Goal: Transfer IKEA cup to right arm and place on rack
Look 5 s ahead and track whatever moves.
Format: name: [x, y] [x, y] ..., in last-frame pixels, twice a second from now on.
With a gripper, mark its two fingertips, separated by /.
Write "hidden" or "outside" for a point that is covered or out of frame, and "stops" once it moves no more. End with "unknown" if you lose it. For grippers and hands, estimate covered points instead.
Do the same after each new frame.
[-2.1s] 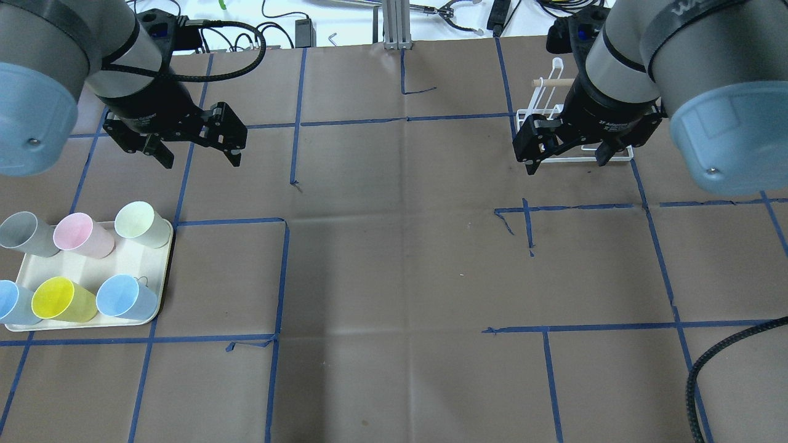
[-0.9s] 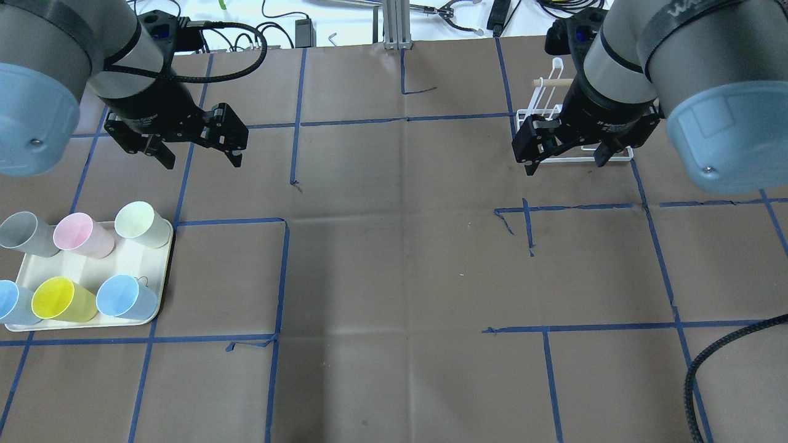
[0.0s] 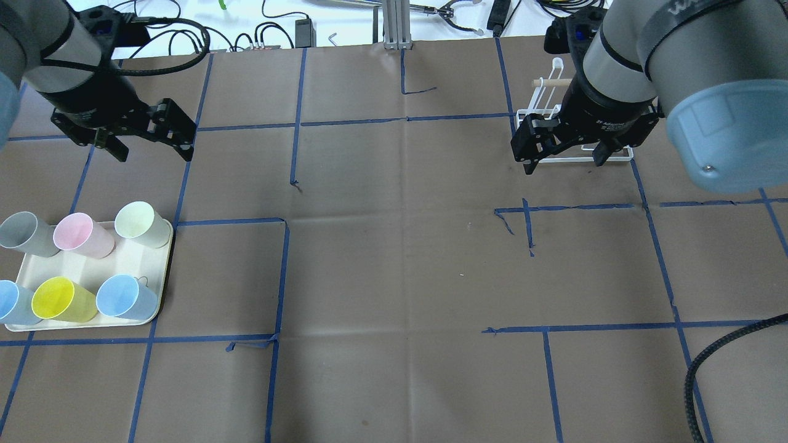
off-white cup: [144, 225] [144, 225] [144, 225] [144, 225] [144, 225] [144, 225] [138, 227] [123, 219] [136, 186] [177, 144] [218, 102]
robot's left gripper: [127, 157]/[187, 156] [69, 164]/[127, 163] [92, 175]/[143, 174] [120, 198]/[166, 199] [129, 222]/[173, 222] [134, 229]/[176, 228] [134, 227]/[167, 227] [136, 221]/[137, 221] [118, 182]/[119, 182] [153, 131]/[154, 132] [225, 96]/[227, 96]
robot's right gripper: [528, 169]/[591, 162] [528, 169]/[591, 162] [525, 169]/[588, 162] [525, 168]/[587, 162] [525, 169]/[586, 162] [525, 169]/[586, 162] [525, 169]/[586, 162] [524, 168]/[586, 162] [524, 167]/[586, 160] [501, 141]/[559, 137] [465, 102]/[519, 110]

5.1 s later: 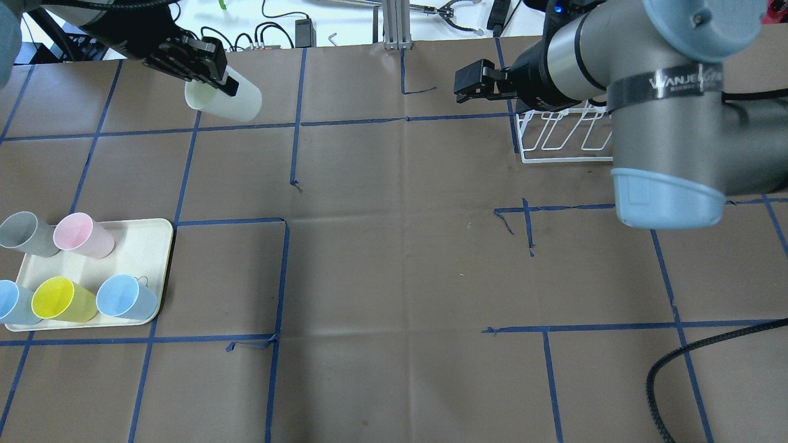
off-white cup: [224, 96] [279, 96] [334, 96] [361, 112] [383, 128] stops
robot's left gripper: [234, 90]/[236, 90] [294, 60]/[295, 60] [340, 105]/[341, 105] [379, 142]/[380, 143] [388, 148]/[389, 149] [388, 148]/[389, 149] [389, 147]/[390, 148] [389, 148]/[390, 148] [388, 147]/[389, 148] [388, 146]/[389, 147] [378, 136]/[395, 150]
robot's right gripper: [461, 97]/[514, 108] [451, 74]/[489, 112] [457, 68]/[466, 127] [429, 92]/[436, 149] [413, 109]/[416, 167] [399, 115]/[405, 173] [392, 104]/[398, 162] [390, 101]/[396, 159] [387, 101]/[394, 156] [385, 103]/[390, 146] [385, 102]/[390, 144]

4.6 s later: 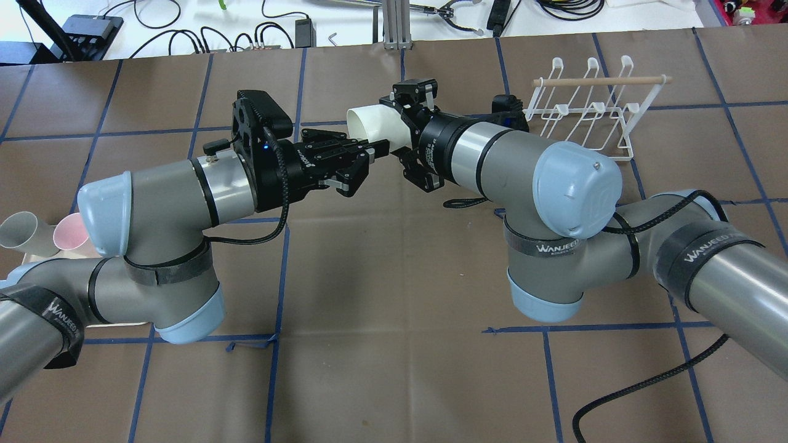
off-white cup: [380, 127] [381, 125] [390, 112] [461, 65] hidden hidden hidden [563, 43] [560, 54] [555, 74] [552, 84]
robot's left gripper: [388, 145]/[389, 146] [371, 133]/[395, 153] [316, 111]/[352, 135] [262, 105]/[302, 111] [225, 121]/[274, 116] [184, 162]/[244, 154] [171, 176]/[234, 169] [134, 205]/[197, 200] [54, 255]/[115, 252] [44, 280]/[100, 278] [84, 285]/[135, 283]
robot's right gripper: [385, 102]/[390, 145] [385, 101]/[390, 144] [393, 86]/[397, 129] [465, 34]/[476, 72] [524, 6]/[550, 26] outside [558, 0]/outside [555, 10]/[590, 10] [550, 28]/[585, 28] [547, 41]/[583, 40] [543, 42]/[589, 41]

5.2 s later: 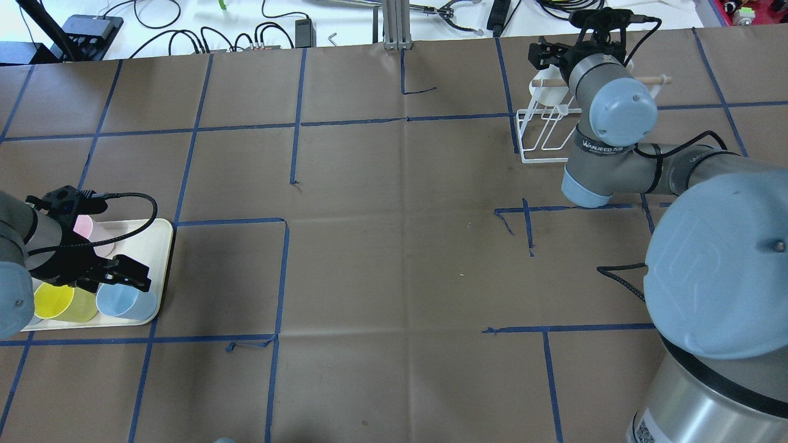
light blue cup: [127, 298] [127, 298] [127, 298] [123, 299] [118, 257] [112, 200] [185, 128] [270, 87] [321, 72] [349, 89] [357, 104]
robot's left gripper: [98, 287]/[146, 285] [113, 292]/[158, 292] [110, 300]/[155, 300] [120, 298]/[149, 298] [121, 275]/[122, 275] [109, 209]/[110, 209] [191, 127]/[192, 127] [275, 62]/[276, 62] [328, 62]/[329, 63] [351, 104]/[352, 105] [361, 121]/[362, 122]
robot's right gripper: [543, 41]/[590, 40] [546, 26]/[594, 25] [547, 6]/[599, 6] [521, 1]/[571, 16] [476, 32]/[516, 63] [434, 63]/[458, 109] [426, 72]/[435, 127] [428, 76]/[428, 134] [420, 83]/[416, 142] [403, 91]/[401, 150] [392, 82]/[392, 141]

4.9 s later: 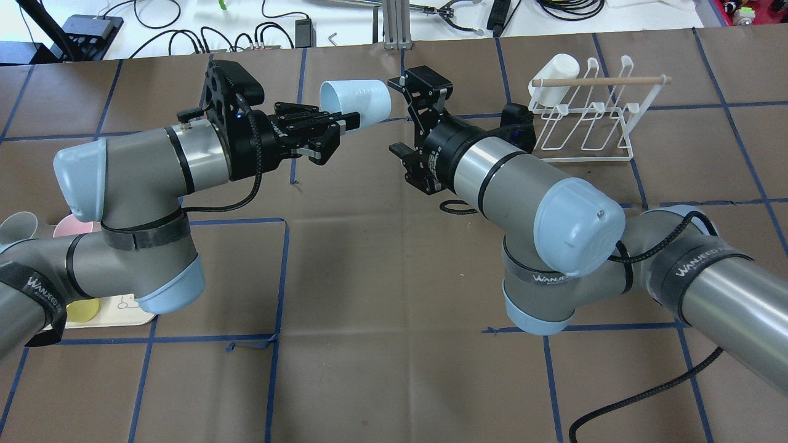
light blue cup: [356, 102] [366, 113] [369, 119] [368, 118] [367, 117] [366, 116] [365, 115] [365, 114] [364, 113] [404, 76] [461, 43]
robot's left gripper: [359, 118]/[360, 118] [373, 134]/[374, 135] [374, 136]/[375, 137] [372, 132]/[373, 133] [371, 131]/[372, 132] [371, 131]/[372, 132] [371, 130]/[372, 131] [368, 126]/[372, 130] [350, 116]/[372, 134] [270, 88]/[306, 110] [222, 72]/[260, 81]
robot's right gripper: [394, 84]/[394, 144] [384, 79]/[386, 138] [379, 84]/[382, 141] [375, 88]/[378, 145] [373, 83]/[376, 141] [371, 80]/[375, 138] [370, 84]/[373, 132] [369, 87]/[372, 129] [369, 86]/[372, 127] [393, 50]/[395, 93] [466, 11]/[476, 48]

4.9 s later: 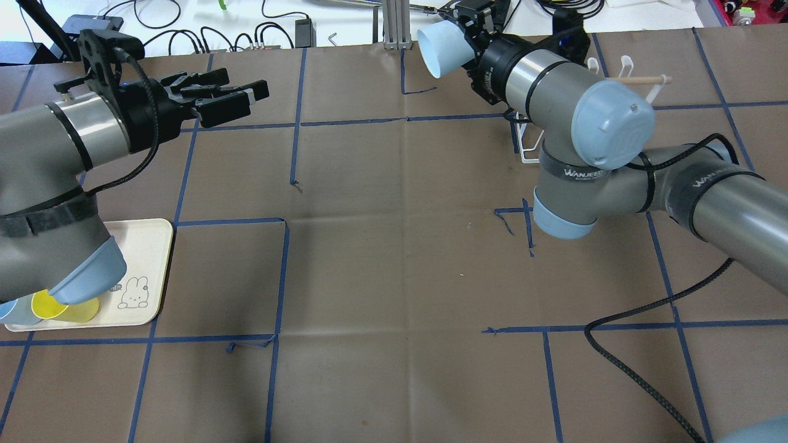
light blue cup: [448, 46] [531, 30] [615, 26] [641, 20] [635, 25] [633, 37] [620, 66] [614, 76] [613, 76] [613, 76] hidden
robot's left gripper: [229, 74]/[266, 85] [205, 96]/[252, 91] [191, 152]/[252, 143] [172, 160]/[236, 153] [164, 157]/[228, 152] [164, 157]/[229, 152] stops
robot's right gripper: [453, 15]/[461, 54] outside/[555, 21] outside/[648, 0] outside [628, 1]/[664, 2] [624, 20]/[660, 21] [619, 36]/[657, 38] [616, 32]/[664, 34] [625, 6]/[678, 9] [573, 35]/[627, 36] [551, 109]/[610, 109]

